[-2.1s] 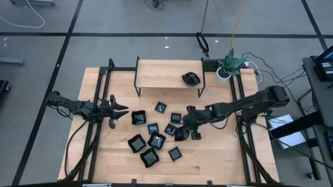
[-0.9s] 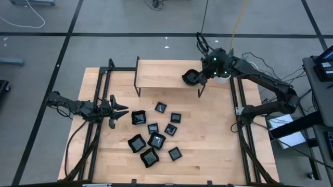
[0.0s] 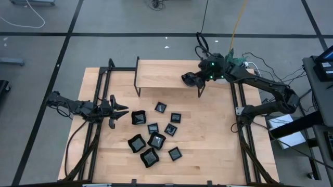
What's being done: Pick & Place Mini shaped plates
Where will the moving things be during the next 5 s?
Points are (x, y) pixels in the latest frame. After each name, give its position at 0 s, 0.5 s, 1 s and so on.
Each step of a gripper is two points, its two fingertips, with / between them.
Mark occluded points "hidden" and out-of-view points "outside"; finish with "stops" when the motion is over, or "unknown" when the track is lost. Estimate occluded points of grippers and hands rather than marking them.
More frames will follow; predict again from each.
robot's left gripper: (129, 108)/(129, 111) (129, 108)/(129, 111) (129, 108)/(129, 111) (129, 108)/(129, 111) (129, 108)/(129, 111) (129, 108)/(129, 111) (129, 108)/(129, 111) (129, 108)/(129, 111) (129, 108)/(129, 111) (129, 107)/(129, 111) (128, 102)/(128, 104)
robot's right gripper: (192, 77)/(193, 75) (189, 79)/(191, 76) (179, 96)/(178, 91) (169, 106)/(168, 101) (178, 119)/(175, 113) (178, 121)/(175, 115) (186, 128)/(181, 122) (200, 123)/(197, 117) (199, 119)/(197, 114) (197, 110)/(197, 105) (197, 104)/(199, 99)

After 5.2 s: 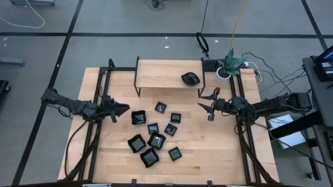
black wavy square dish: (138, 117) (138, 117) (138, 117) (138, 118) (138, 119) (147, 96) (148, 66) (149, 64) (150, 66) stops
robot's left gripper: (129, 105)/(130, 108) (124, 112)/(131, 115) (128, 116)/(136, 118) (130, 115)/(135, 116) (133, 115)/(133, 115) (144, 92)/(144, 93) (141, 55)/(141, 55) (144, 60)/(144, 60) (142, 64)/(143, 64) (139, 60)/(143, 62) (140, 103)/(141, 107)

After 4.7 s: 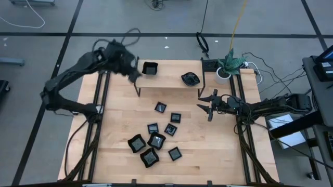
black wavy square dish: (137, 143) (137, 143) (137, 143) (137, 144) (136, 145) (136, 146) (140, 116) (144, 86) (145, 63) (149, 64) (150, 66)
robot's left gripper: (139, 72)/(142, 75) (137, 118)/(138, 122) (136, 134)/(138, 138) (135, 134)/(137, 138) (134, 135)/(136, 139) (134, 139)/(135, 139) (141, 121)/(141, 121) (141, 79)/(141, 79) (140, 56)/(140, 56) (144, 61)/(144, 61) (140, 62)/(144, 63)

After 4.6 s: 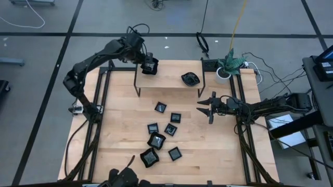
black wavy square dish: (157, 141) (157, 141) (157, 141) (157, 141) (157, 141) (157, 141) (157, 141) (156, 141) (157, 137) (152, 108) (143, 62)
robot's left gripper: (144, 61)/(144, 61) (140, 62)/(144, 63) (150, 90)/(152, 94) (149, 122)/(152, 126) (151, 131)/(154, 134) (151, 134)/(154, 136) (150, 134)/(153, 136) (150, 136)/(153, 139) (153, 135)/(153, 135) (155, 109)/(155, 109) (139, 53)/(139, 53)

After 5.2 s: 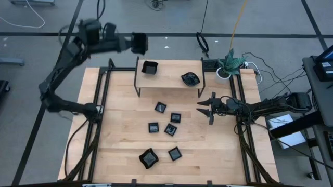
black wavy square dish: (139, 43) (142, 51) (146, 58) (149, 66) stops
robot's left gripper: (138, 42)/(138, 42) (144, 50)/(144, 50) (141, 60)/(141, 60) (139, 63)/(139, 63) (140, 62)/(140, 62) (142, 62)/(142, 62) (143, 63)/(143, 63) (144, 65)/(145, 65) (143, 65)/(146, 66) (138, 58)/(144, 61) (143, 95)/(145, 100)

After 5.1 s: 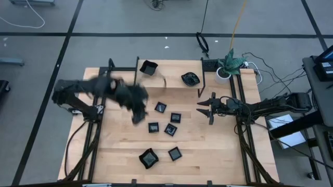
black wavy square dish: (149, 158) (149, 158) (149, 158) (149, 158) (148, 158) (147, 157) (151, 152) (159, 118) (158, 89) (151, 75) (148, 68)
robot's left gripper: (146, 107)/(148, 112) (148, 145)/(150, 150) (144, 151)/(147, 156) (144, 151)/(146, 155) (144, 149)/(146, 153) (142, 150)/(143, 152) (145, 150)/(145, 150) (159, 114)/(159, 114) (146, 64)/(146, 64) (140, 58)/(140, 58) (140, 65)/(140, 65)

